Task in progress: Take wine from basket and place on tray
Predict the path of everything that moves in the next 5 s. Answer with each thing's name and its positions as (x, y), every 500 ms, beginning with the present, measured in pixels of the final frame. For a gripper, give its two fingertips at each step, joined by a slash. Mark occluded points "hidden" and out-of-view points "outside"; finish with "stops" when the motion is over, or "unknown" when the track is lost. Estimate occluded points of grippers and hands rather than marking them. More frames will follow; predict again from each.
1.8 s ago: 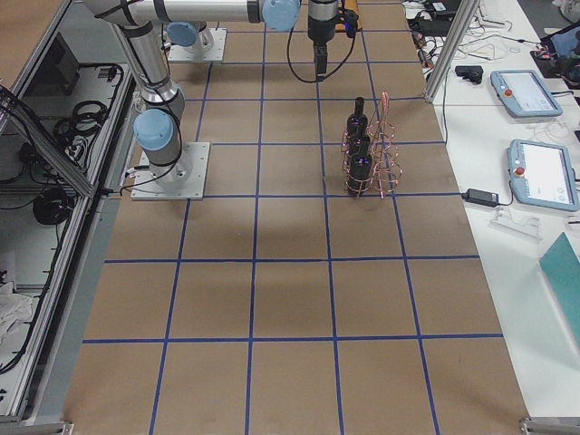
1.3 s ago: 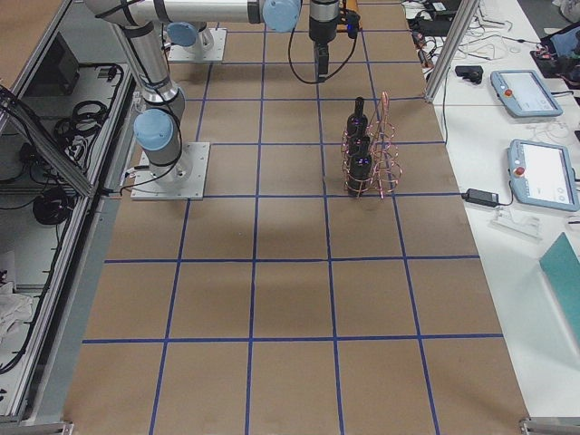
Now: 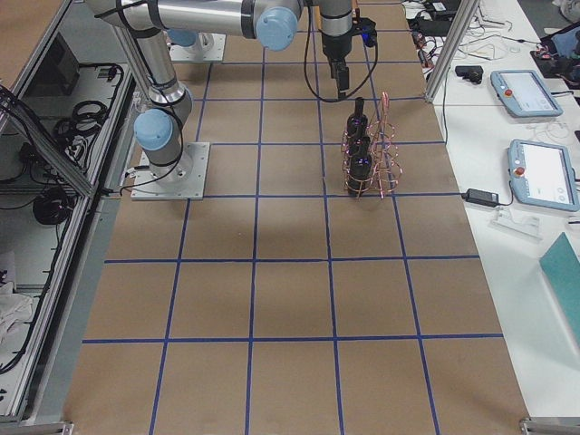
dark wine bottle: (359, 150) (359, 150) (359, 150) (359, 150) (359, 150) (359, 150) (359, 149) (361, 145) (362, 139) (353, 123) (341, 106)
robot's right gripper: (339, 83)/(346, 102) (355, 105)/(363, 122) (359, 113)/(366, 129) (359, 116)/(366, 132) (359, 120)/(365, 133) (360, 122)/(365, 133) (362, 122)/(366, 132) (363, 124)/(366, 131) (366, 117)/(369, 124) (358, 92)/(361, 99) (338, 73)/(340, 80)

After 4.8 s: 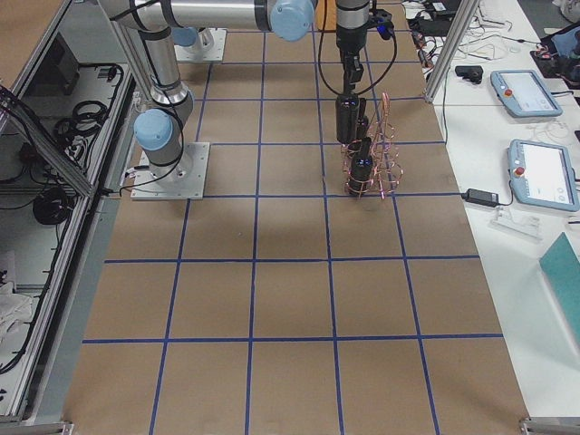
dark wine bottle: (348, 113) (331, 95) (317, 84) (305, 76) (293, 69) (284, 67) (279, 69) stops
robot's left gripper: outside outside outside outside outside outside outside outside outside outside/(280, 10) (275, 16)/(279, 30)
robot's right gripper: (344, 78)/(347, 85) (331, 65)/(333, 72) (323, 47)/(323, 53) (309, 36)/(309, 42) (294, 41)/(293, 46) (285, 39)/(284, 44) (281, 44)/(280, 49) (282, 31)/(279, 43) (297, 28)/(295, 43) (321, 44)/(323, 60) (332, 62)/(330, 78)

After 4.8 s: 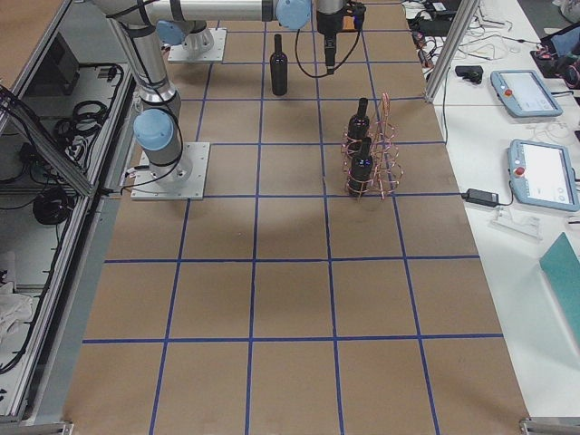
robot's left gripper: (276, 10)/(279, 23) (275, 24)/(278, 38) (275, 31)/(277, 45) (272, 33)/(275, 48) (272, 36)/(274, 47) (273, 40)/(274, 45) (285, 27)/(286, 31) outside outside outside outside

